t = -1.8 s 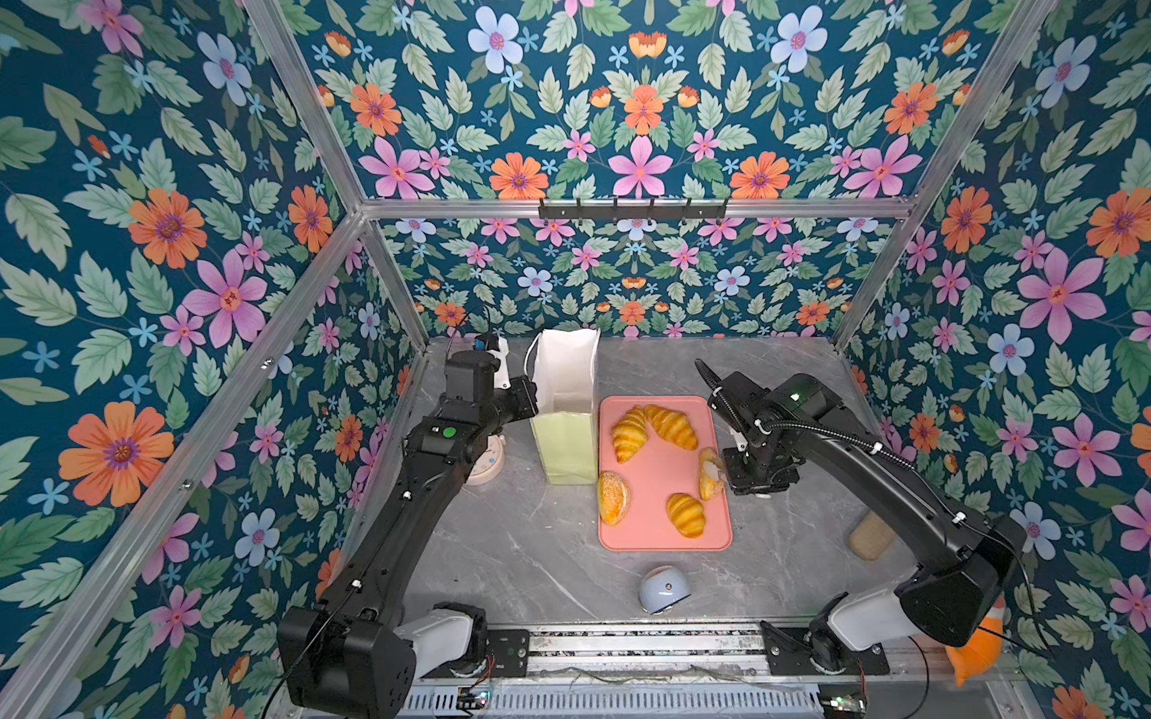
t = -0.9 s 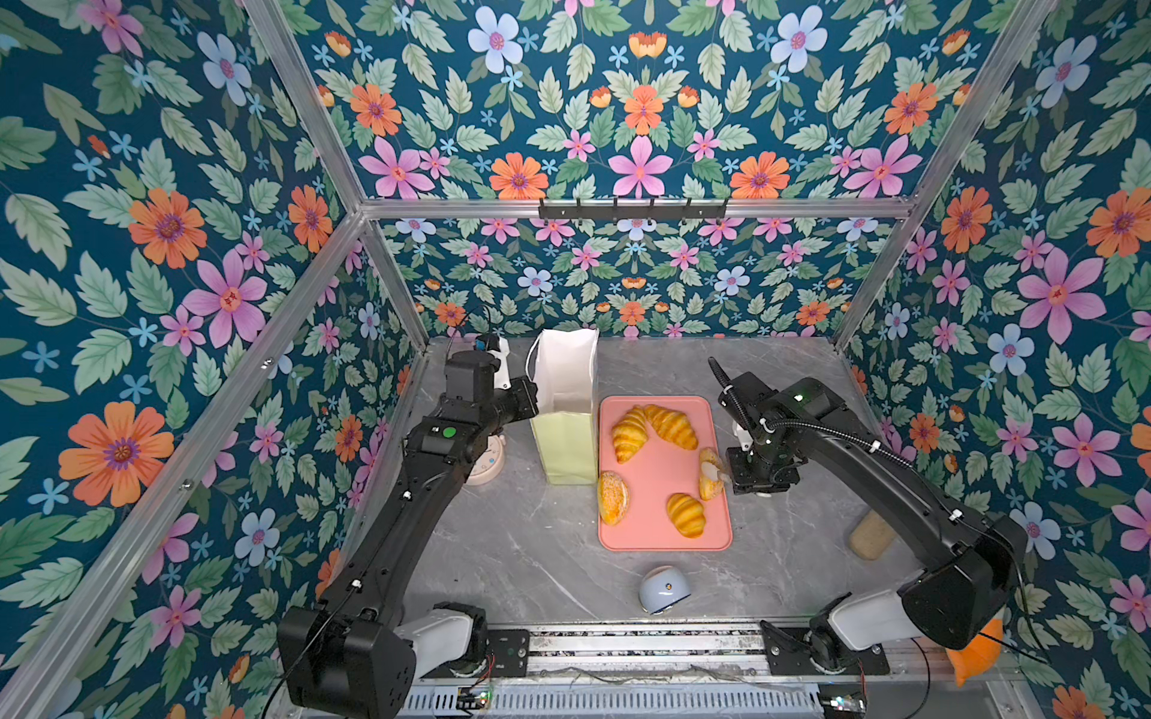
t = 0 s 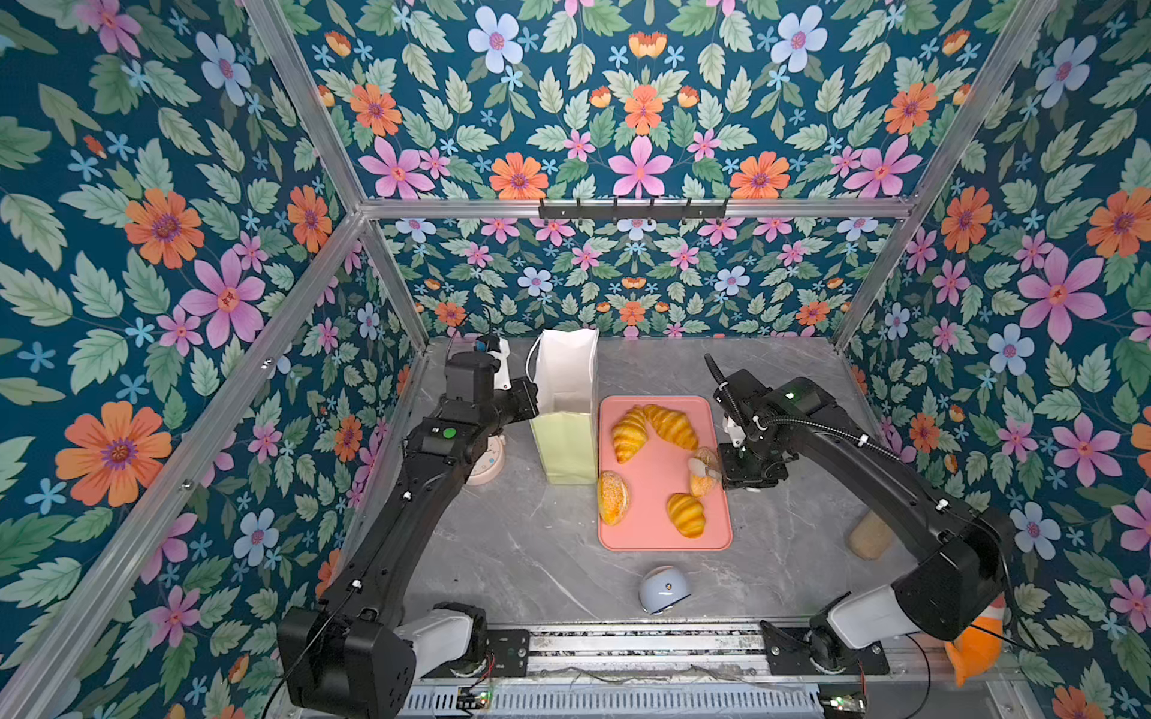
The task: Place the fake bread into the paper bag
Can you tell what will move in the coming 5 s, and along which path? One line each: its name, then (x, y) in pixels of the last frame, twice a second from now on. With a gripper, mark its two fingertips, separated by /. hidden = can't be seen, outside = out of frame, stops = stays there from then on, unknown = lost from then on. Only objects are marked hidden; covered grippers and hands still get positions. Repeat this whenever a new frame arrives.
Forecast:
oval sugared bread: (701, 473) (698, 473) (694, 474) (691, 474) (693, 465) (693, 429) (671, 386) (634, 362) (592, 360) (571, 363) (569, 364)
white-tipped metal tongs: (723, 473) (716, 471) (712, 468) (708, 466) (710, 460) (715, 434) (700, 398) (672, 378) (632, 377) (608, 379) (600, 379)
right gripper: (719, 476)/(723, 466) (712, 476)/(716, 464) (707, 474)/(711, 462) (702, 471)/(706, 460) (705, 464)/(709, 453) (709, 437)/(713, 426) (706, 410)/(712, 400) (688, 397)/(695, 386) (650, 394)/(657, 383) (620, 394)/(628, 383) (610, 394)/(617, 383)

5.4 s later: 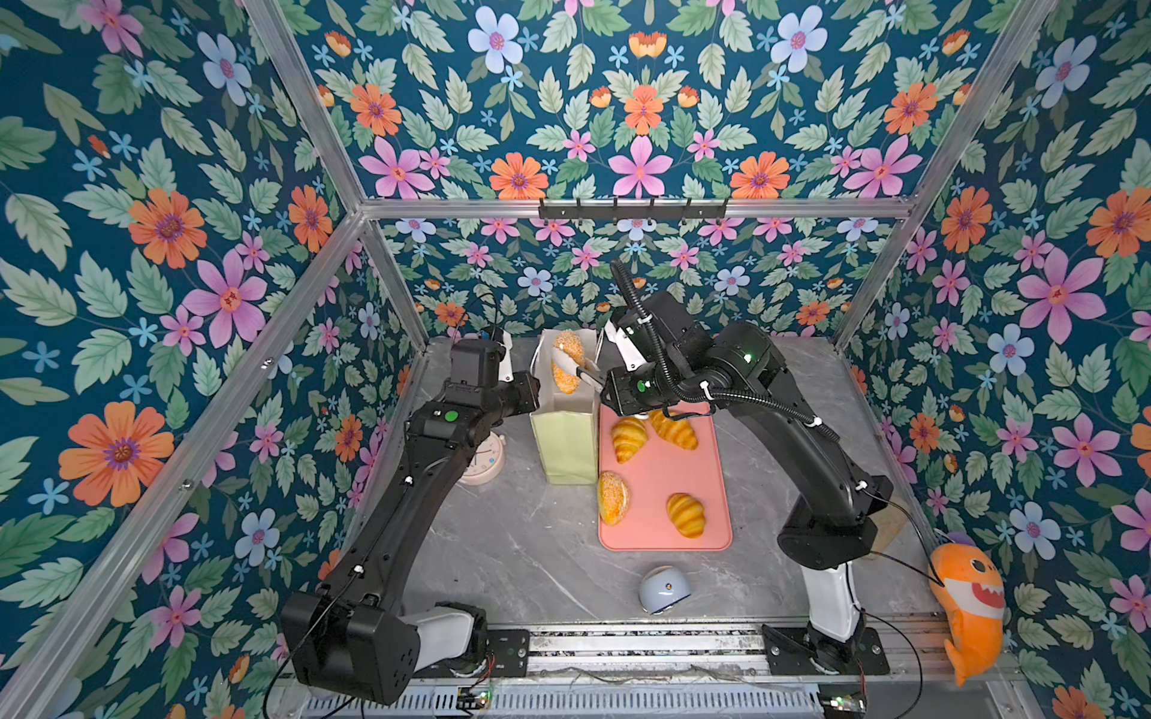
oval sugared bread: (568, 365) (565, 368) (562, 373) (561, 375) (566, 397) (570, 411) stops
white-tipped metal tongs: (593, 379) (588, 382) (582, 387) (581, 390) (579, 390) (580, 383) (592, 380) (625, 398) (669, 425) (697, 451) (677, 474)
right gripper: (602, 394)/(610, 383) (595, 395)/(602, 384) (588, 398)/(595, 388) (585, 399)/(592, 388) (583, 401)/(592, 387) (589, 397)/(598, 382) (604, 398)/(614, 384) (637, 416)/(649, 403) (681, 443)/(693, 431) (708, 468)/(720, 455) (685, 489)/(695, 475)

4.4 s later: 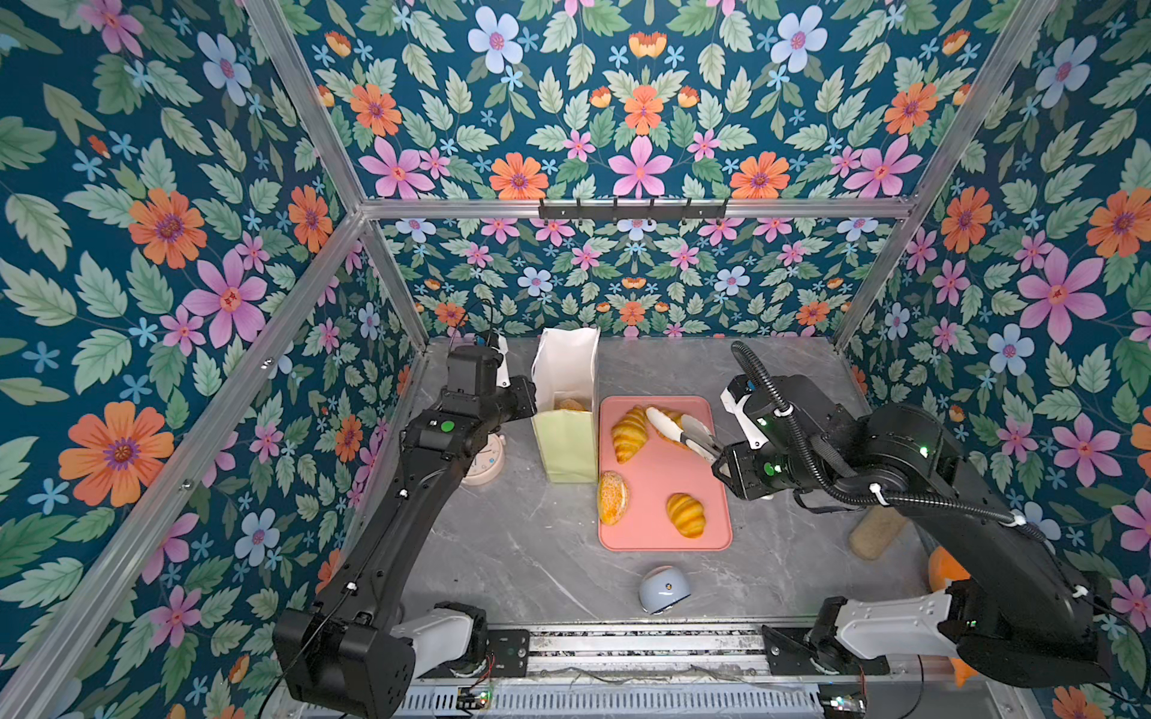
oval yellow bread: (611, 498) (611, 498) (611, 498) (611, 498) (611, 498) (611, 498) (611, 498) (611, 498) (611, 495) (618, 483) (643, 443)
white-tipped metal tongs: (701, 446) (681, 470) (660, 493) (648, 504) (641, 508) (638, 509) (637, 507) (635, 505) (637, 503) (648, 495) (679, 464)
right gripper: (712, 464)/(725, 451) (689, 485)/(700, 471) (666, 507)/(676, 491) (652, 515)/(660, 499) (645, 517)/(652, 501) (642, 518)/(649, 502) (639, 516)/(646, 502) (637, 513)/(644, 502) (638, 511)/(644, 500) (650, 502)/(656, 491) (681, 476)/(689, 465)

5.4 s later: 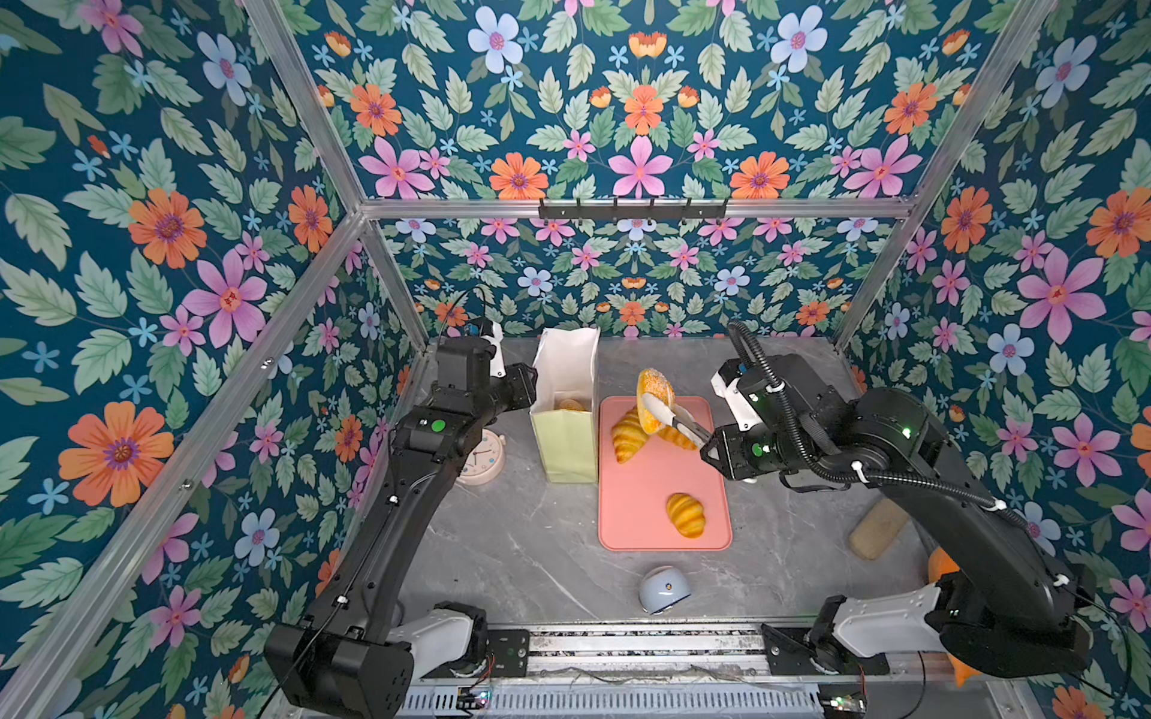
oval yellow bread: (653, 403) (626, 373) (586, 371) (563, 374) (563, 371) (565, 369) (565, 369) (565, 372) (565, 374) (563, 382) (566, 403)
white-tipped metal tongs: (694, 433) (675, 405) (640, 402) (613, 399) (605, 392) (598, 388) (592, 388) (590, 390) stops
right gripper: (701, 449)/(710, 439) (687, 426)/(696, 415) (654, 419)/(662, 408) (624, 412)/(631, 401) (613, 406)/(620, 395) (606, 402)/(613, 391) (601, 402)/(608, 391) (597, 403)/(604, 392) stops

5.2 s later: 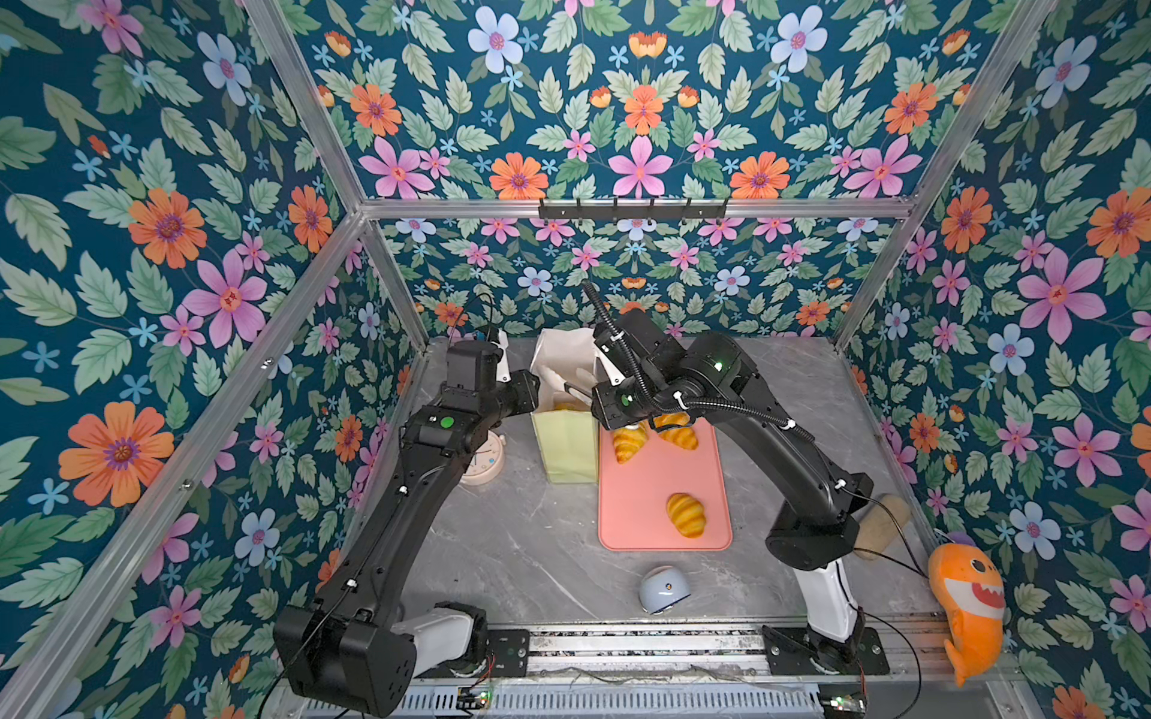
white-tipped metal tongs: (581, 390) (590, 383) (624, 389) (666, 409) (716, 460) (721, 490) (715, 513) (705, 518) stops
right gripper: (592, 403)/(601, 386) (602, 399)/(611, 385) (640, 410)/(652, 396) (683, 432)/(697, 418) (724, 475)/(738, 462) (721, 498)/(732, 484) (711, 520)/(720, 504) (697, 525)/(706, 509) (692, 525)/(701, 509) stops

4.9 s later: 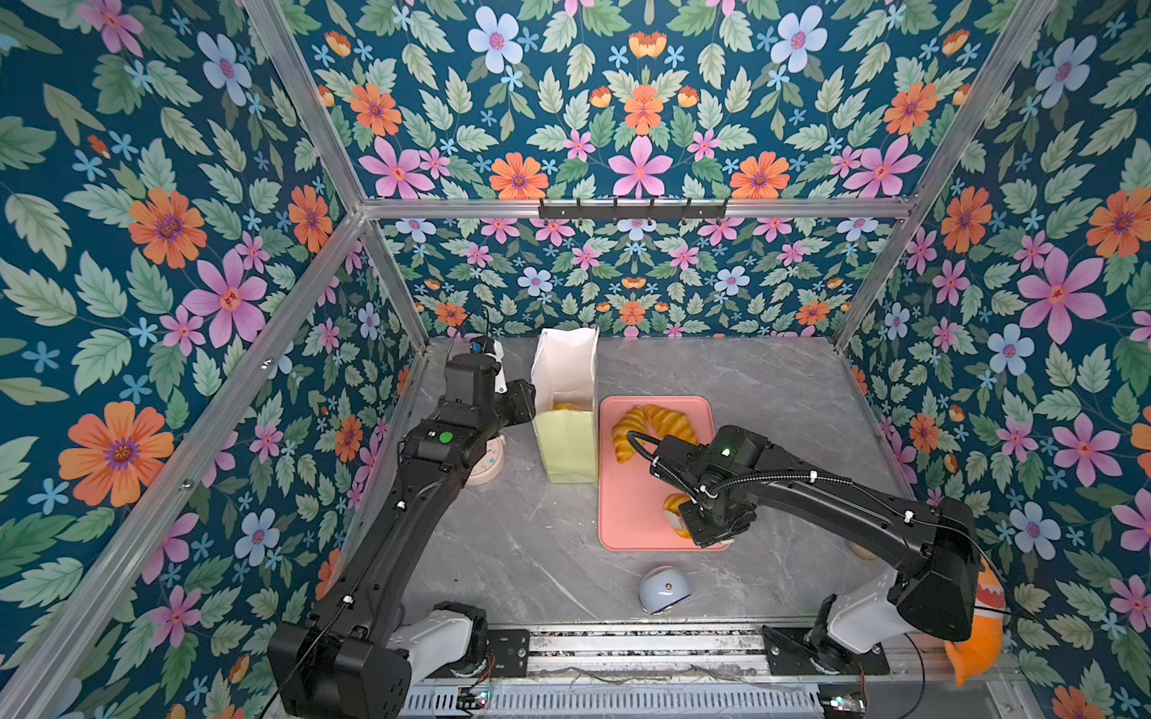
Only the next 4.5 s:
small striped croissant: (683, 514) (674, 499) (655, 456) (630, 403) (603, 371) (570, 373) (564, 365) stops
white-tipped metal tongs: (696, 518) (692, 506) (682, 472) (665, 427) (644, 399) (618, 398) (606, 388) (606, 383) (598, 386) (595, 383)
right gripper: (687, 521)/(696, 509) (684, 510)/(693, 498) (681, 479)/(690, 468) (676, 444)/(685, 433) (657, 417)/(666, 406) (634, 415)/(643, 404) (618, 405)/(627, 394) (617, 399)/(624, 389) (607, 401)/(614, 390) (604, 397)/(612, 387)

